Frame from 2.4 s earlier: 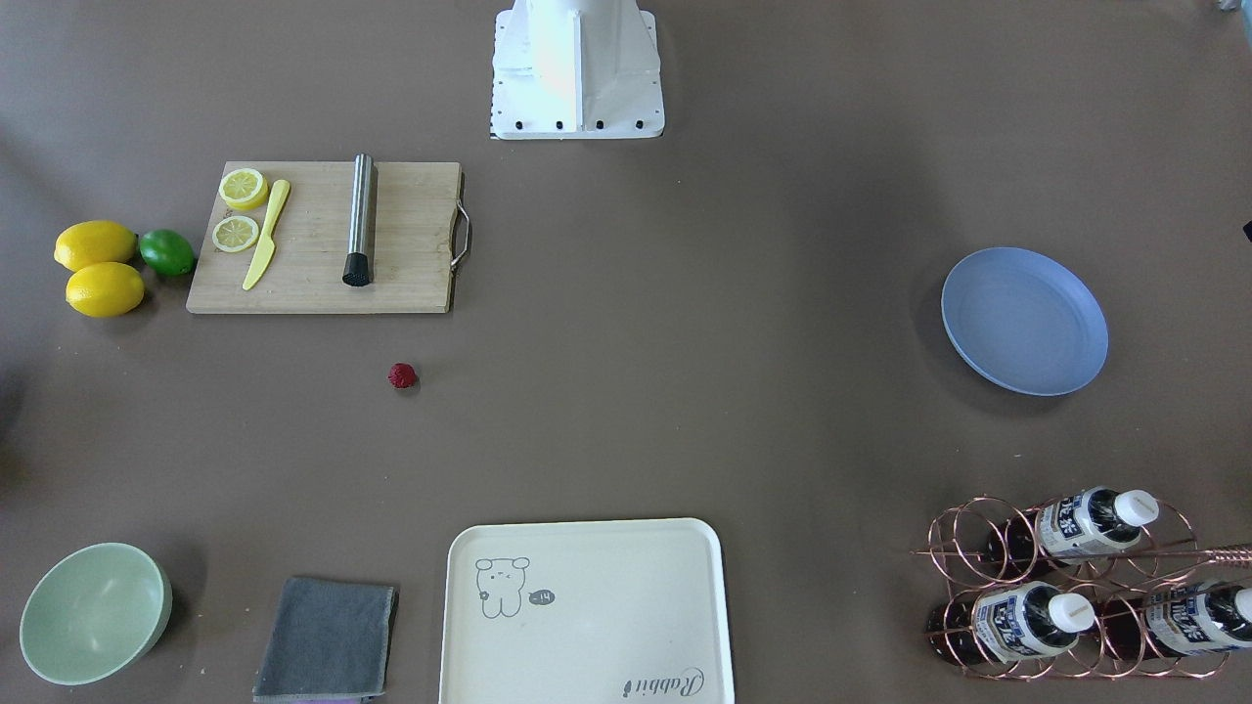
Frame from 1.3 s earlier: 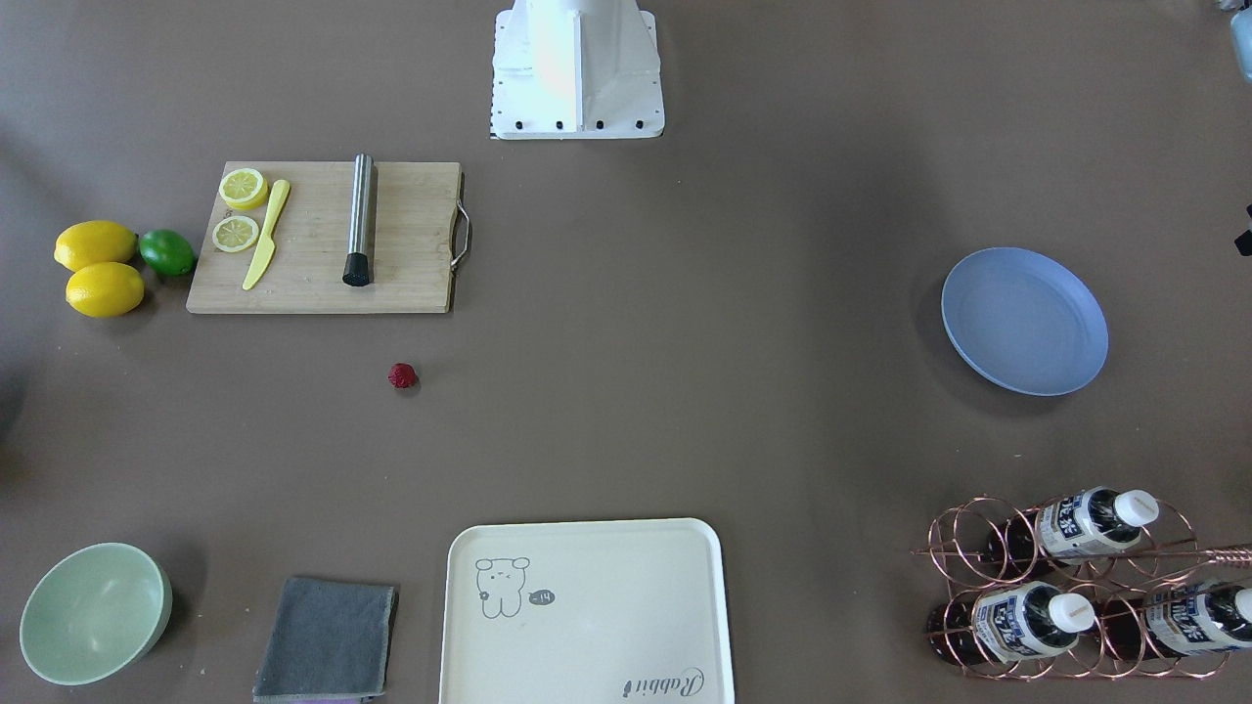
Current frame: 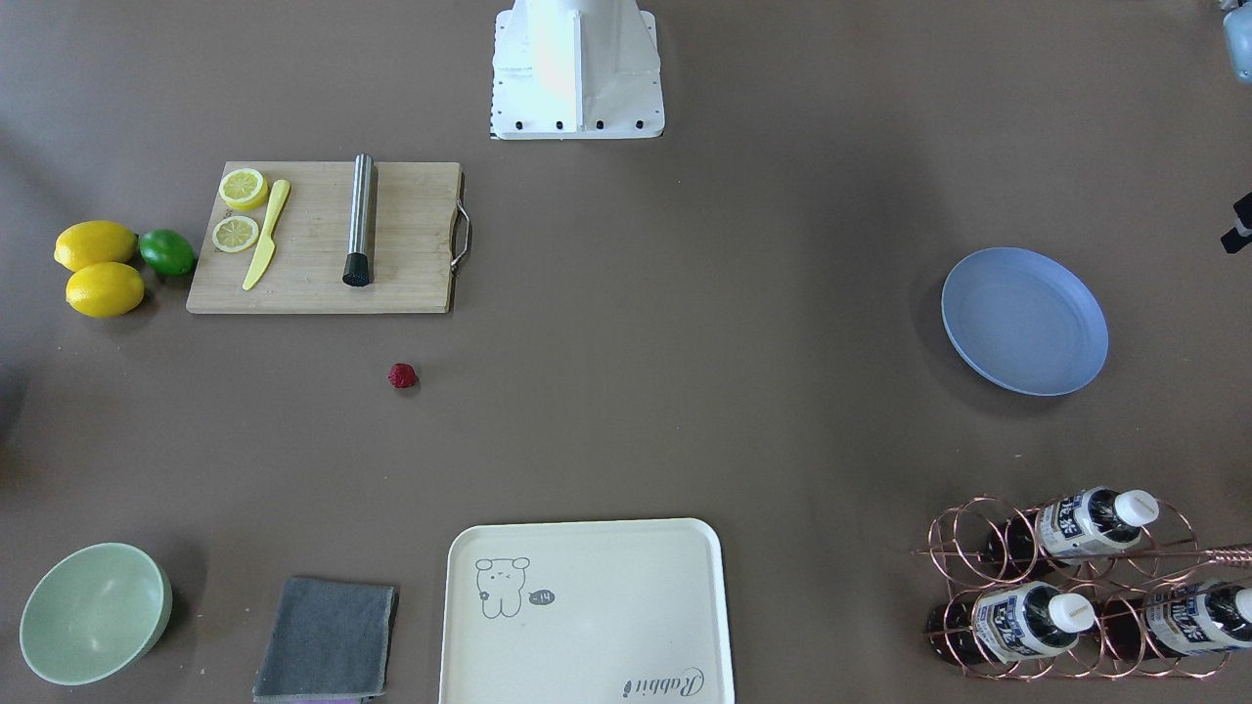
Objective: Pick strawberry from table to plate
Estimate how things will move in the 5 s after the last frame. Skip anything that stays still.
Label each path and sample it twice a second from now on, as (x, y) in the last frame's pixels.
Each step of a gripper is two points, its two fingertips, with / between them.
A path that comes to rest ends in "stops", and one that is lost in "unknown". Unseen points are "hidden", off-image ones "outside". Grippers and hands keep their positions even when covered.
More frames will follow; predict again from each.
blue plate: (1025, 321) (1025, 321) (1025, 321) (1025, 321) (1025, 321) (1025, 324) (1026, 329) (1027, 334) (926, 324) (825, 314) (729, 307)
robot's left gripper: outside/(1228, 248) outside/(1217, 259) (1239, 317)/(1171, 312) (1199, 334)/(1138, 330) (1151, 337)/(1095, 332) (1133, 338)/(1088, 334) (1119, 337)/(1088, 335) (1101, 337)/(1098, 336) (1067, 337)/(1064, 337) (946, 310)/(944, 310) (798, 295)/(796, 295)
robot's right gripper: outside outside outside outside outside outside outside outside outside outside (34, 264)/outside

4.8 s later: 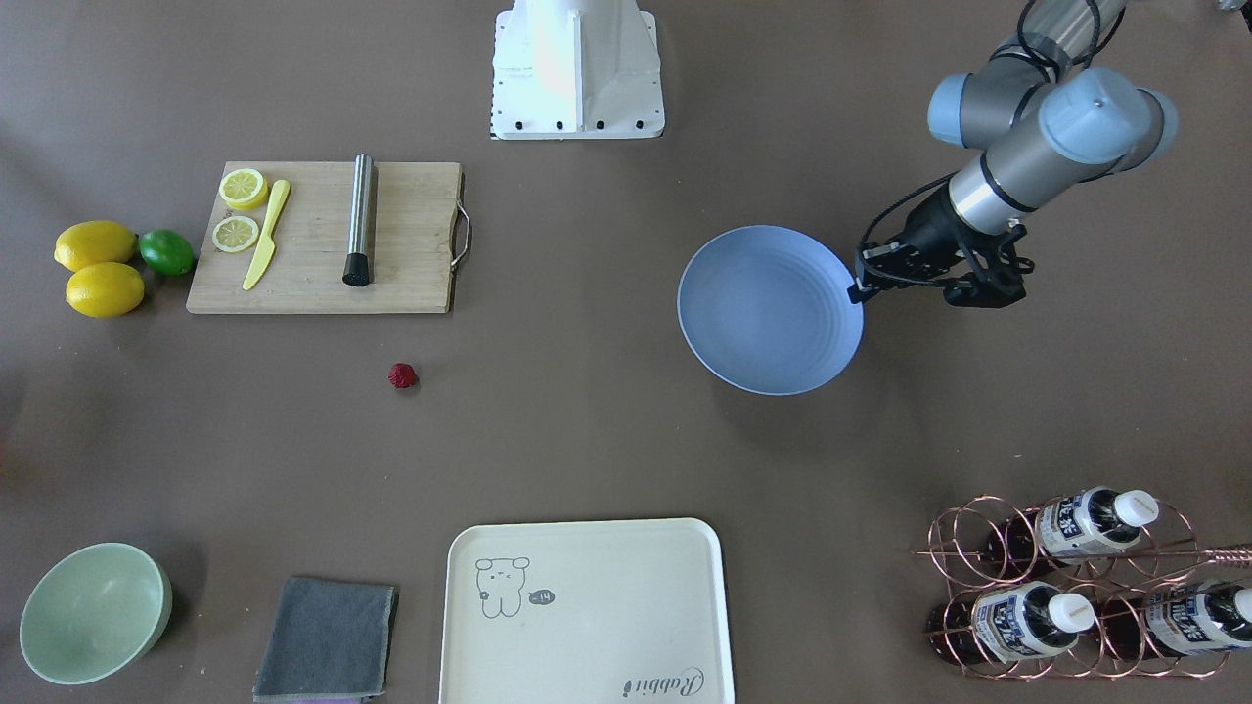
blue plate: (771, 309) (681, 306) (615, 304) (601, 305) (587, 307) stops
red strawberry: (403, 375) (403, 375) (403, 375) (403, 375) (403, 375) (403, 375) (403, 375) (444, 363) (494, 345) (552, 313) (587, 296)
robot's left gripper: (865, 300)/(862, 299) (737, 291)/(735, 291) (679, 284)/(676, 284) (669, 285)/(665, 285) (695, 282)/(649, 284) (709, 284)/(658, 287) (727, 274)/(676, 277) (761, 282)/(710, 285) (927, 318)/(869, 318) (1007, 337)/(944, 337) (1011, 337)/(948, 336)
robot's right gripper: outside (136, 274)/(59, 284) (275, 286)/(199, 295) (347, 312)/(273, 323) (406, 349)/(337, 360) (429, 360)/(363, 369) (428, 369)/(377, 375) (434, 369)/(411, 372) (518, 332)/(495, 334) (587, 291)/(565, 293) (600, 293)/(577, 295)

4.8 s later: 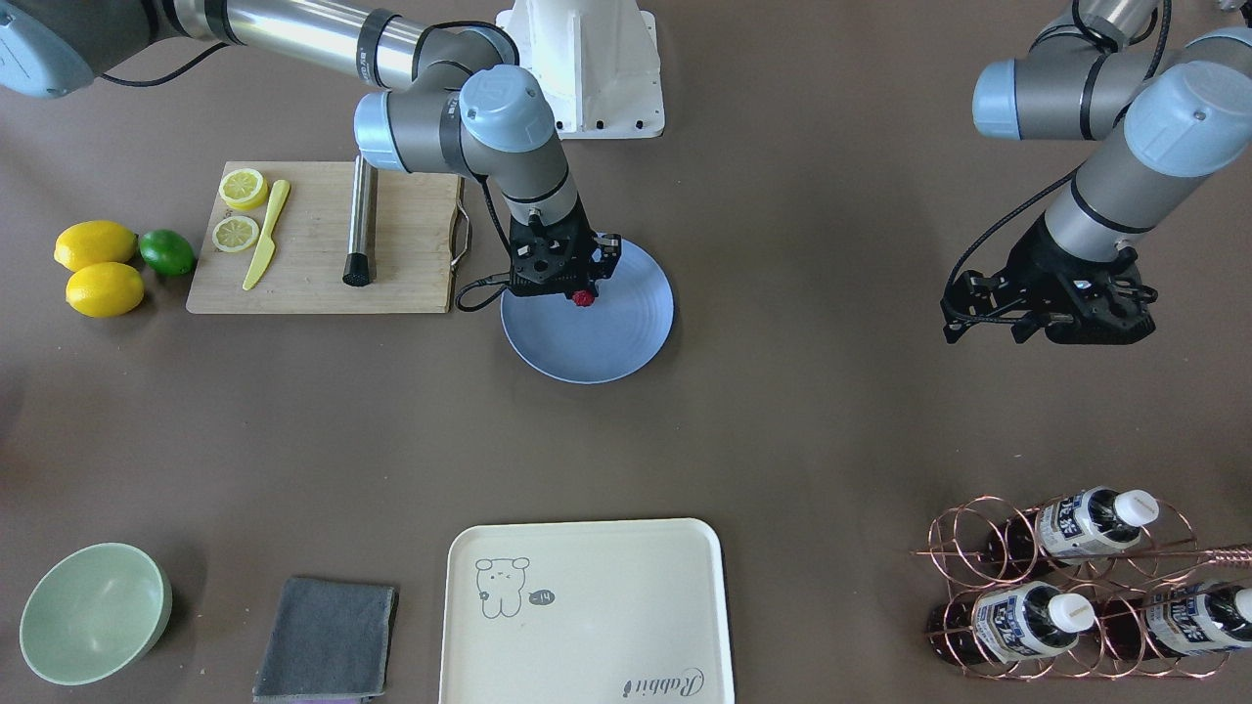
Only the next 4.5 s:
robot's left gripper: (1011, 337)/(948, 337) (1012, 336)/(948, 335) (1046, 322)/(982, 322) (1182, 299)/(1113, 299) outside/(1245, 254) outside stops
robot's right gripper: (594, 292)/(573, 294) (609, 292)/(572, 296) (564, 297)/(495, 302) (251, 321)/(169, 332) outside outside outside stops

